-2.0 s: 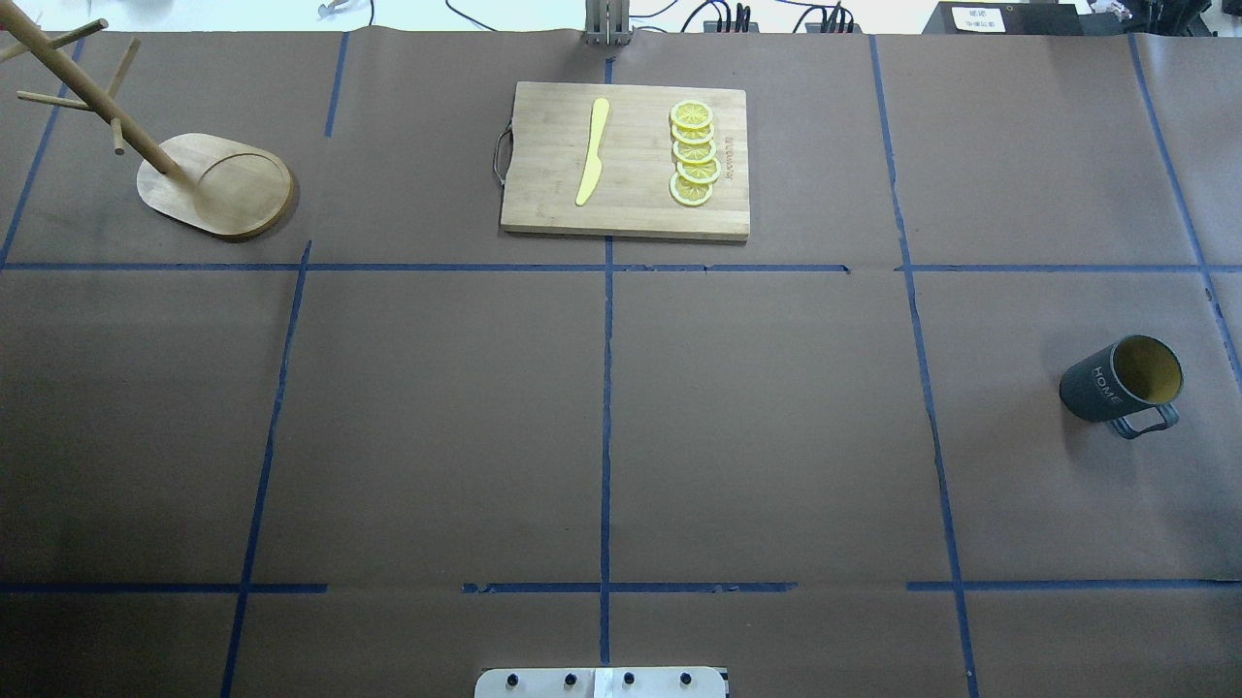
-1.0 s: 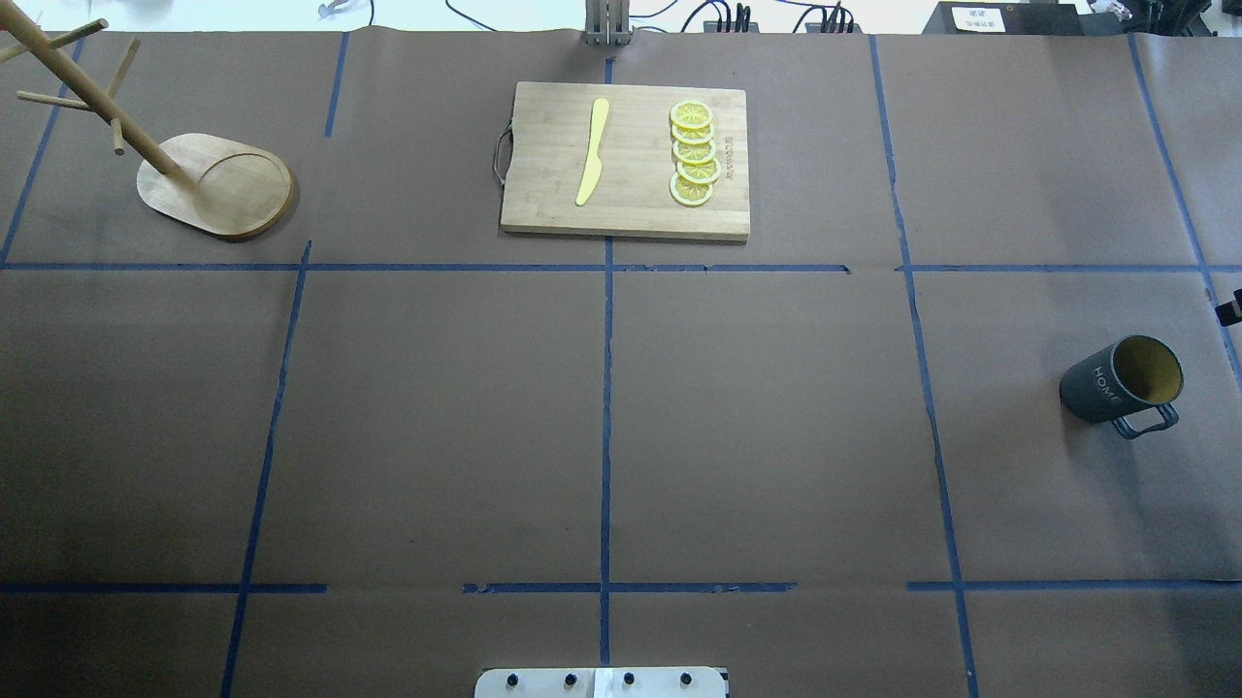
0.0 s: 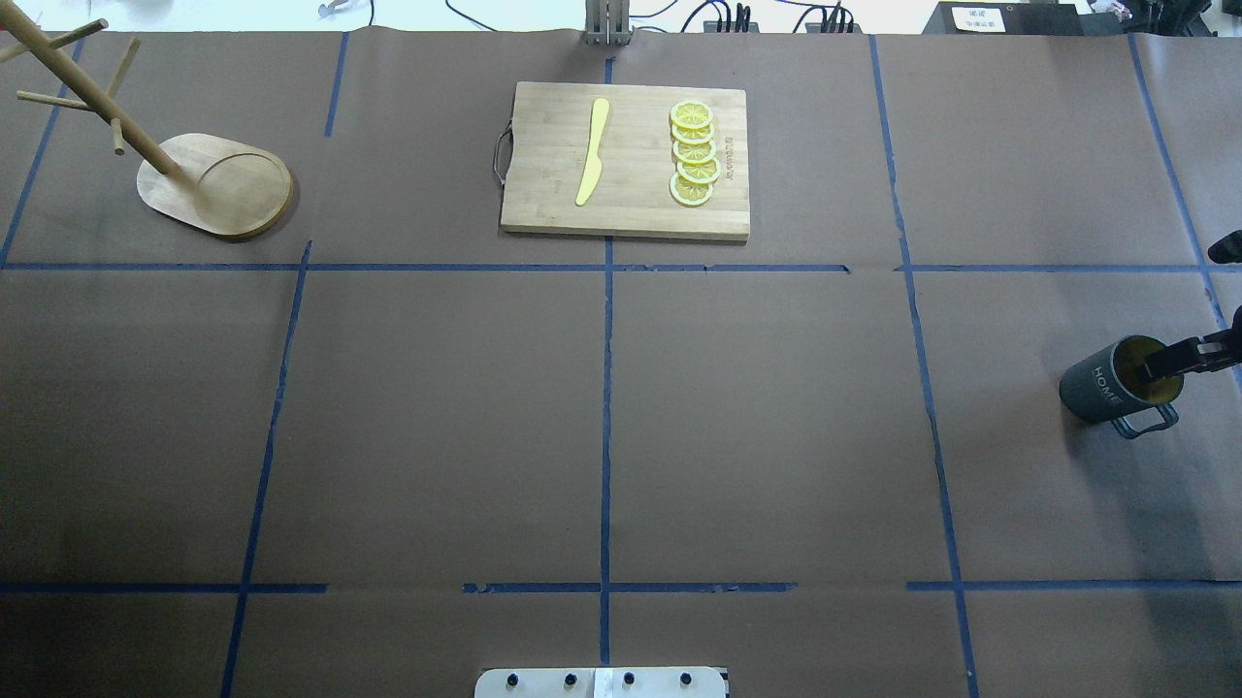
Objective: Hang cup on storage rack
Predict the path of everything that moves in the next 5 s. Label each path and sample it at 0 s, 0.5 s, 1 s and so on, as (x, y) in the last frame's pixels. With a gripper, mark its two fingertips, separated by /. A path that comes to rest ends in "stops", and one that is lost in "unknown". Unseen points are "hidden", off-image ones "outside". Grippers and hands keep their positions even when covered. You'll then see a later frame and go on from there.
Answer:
dark teal mug: (1120, 384) (1120, 384) (1097, 364) (986, 351) (846, 341) (702, 339) (596, 362) (599, 375) stops
robot's right gripper: (1141, 376)/(1204, 364) (1129, 391)/(1174, 381) (1128, 373)/(1131, 373) (1057, 326)/(1060, 327) (897, 323)/(900, 325) (727, 362)/(730, 364) (622, 385)/(624, 387) (617, 395)/(637, 413) (631, 332)/(696, 375) (759, 238)/(837, 266) (998, 194)/(1078, 196)

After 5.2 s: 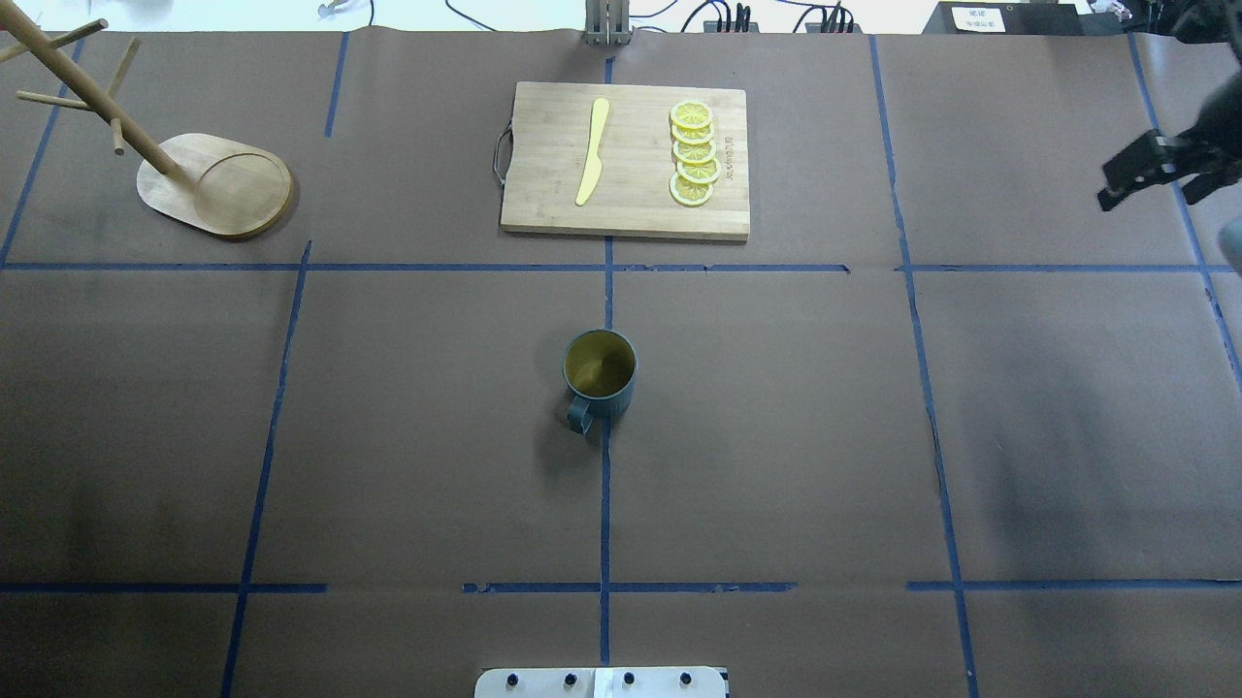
dark teal mug: (600, 376) (600, 376) (600, 376) (600, 376) (600, 376) (600, 376) (600, 376) (600, 376) (602, 373) (606, 367) (606, 341)
robot's left gripper: outside outside (101, 230)/(143, 285) (367, 305)/(414, 357) (495, 413)/(549, 468) (539, 424)/(594, 474) (549, 410)/(603, 457) (547, 378)/(603, 423) (551, 385)/(604, 423) (574, 398)/(592, 410) (589, 388)/(602, 397)
robot's right gripper: (1112, 208)/(1191, 201) outside outside stops

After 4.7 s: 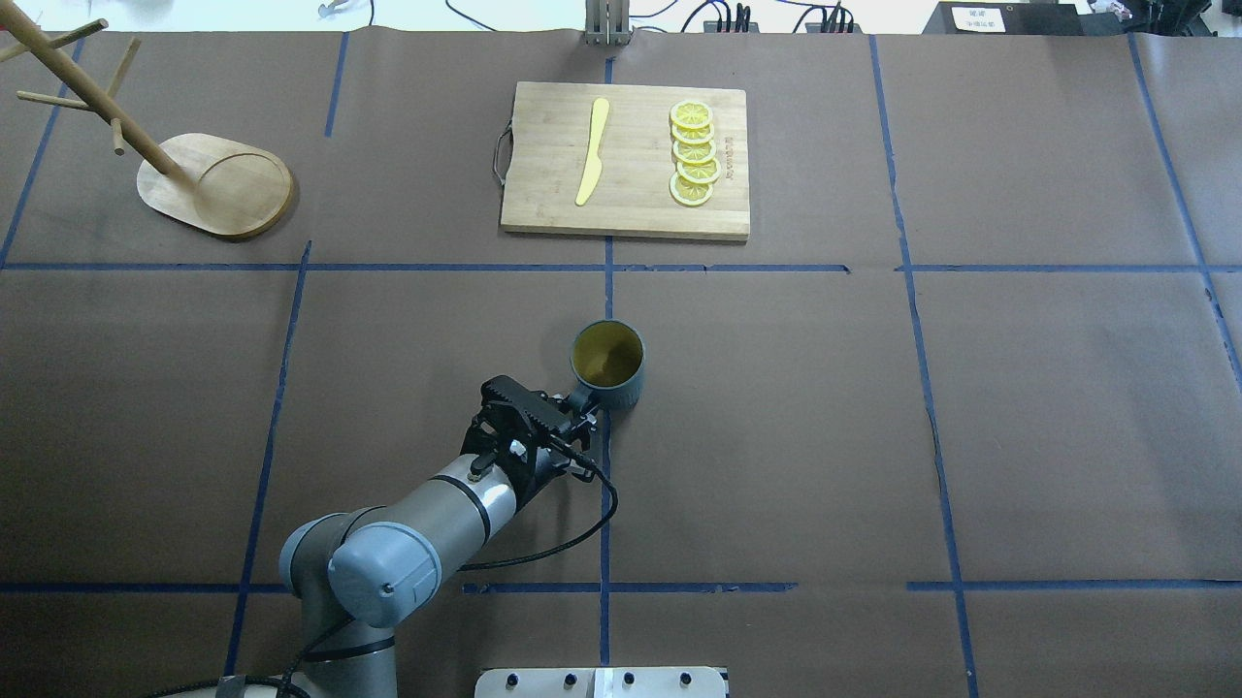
dark teal mug: (607, 364) (605, 330) (582, 278) (519, 164) (448, 65) (411, 25) hidden (188, 0) (162, 6) (134, 23) (111, 41)
robot's left gripper: (579, 398)/(592, 407) (591, 377)/(605, 385) (569, 325)/(581, 324) (530, 217)/(534, 206) (447, 84)/(441, 65) (381, 20)/outside outside outside (161, 11)/outside (134, 35)/(116, 17) (113, 56)/(96, 38)

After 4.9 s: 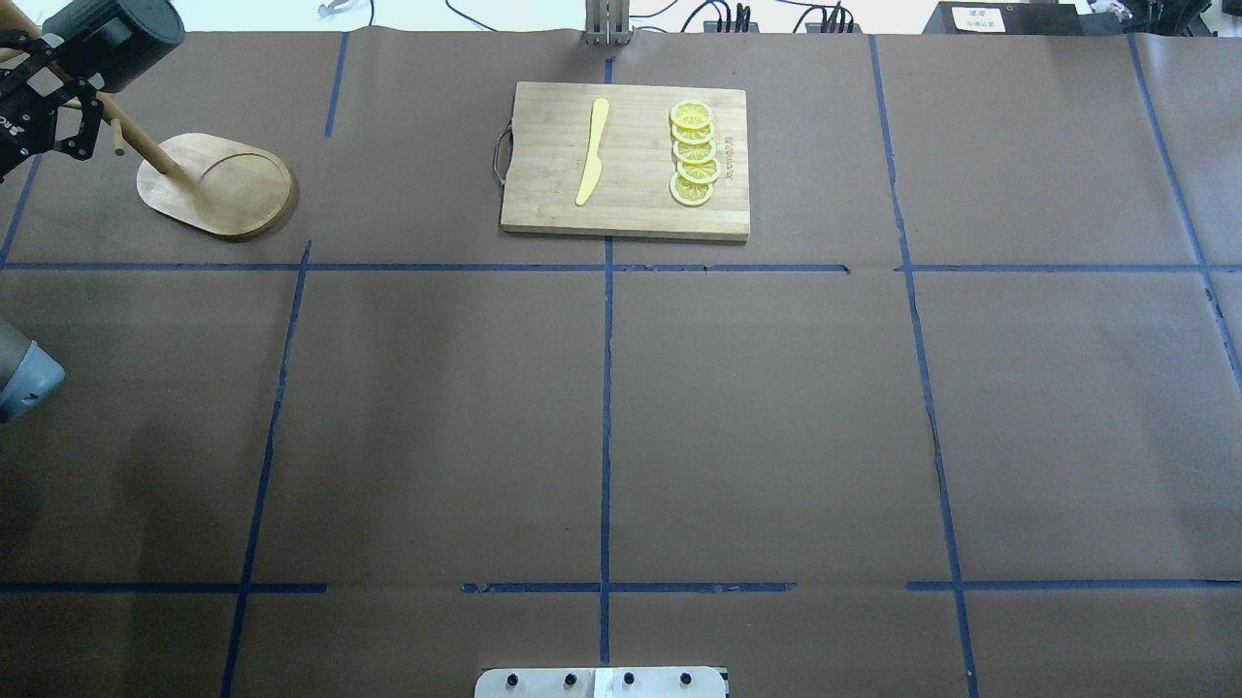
robot's left gripper: (116, 54)/(98, 36) (103, 73)/(85, 56) (100, 86)/(84, 69) (105, 89)/(85, 69) (121, 117)/(49, 46) (90, 133)/(11, 57) (40, 231)/outside outside outside/(16, 273) outside outside

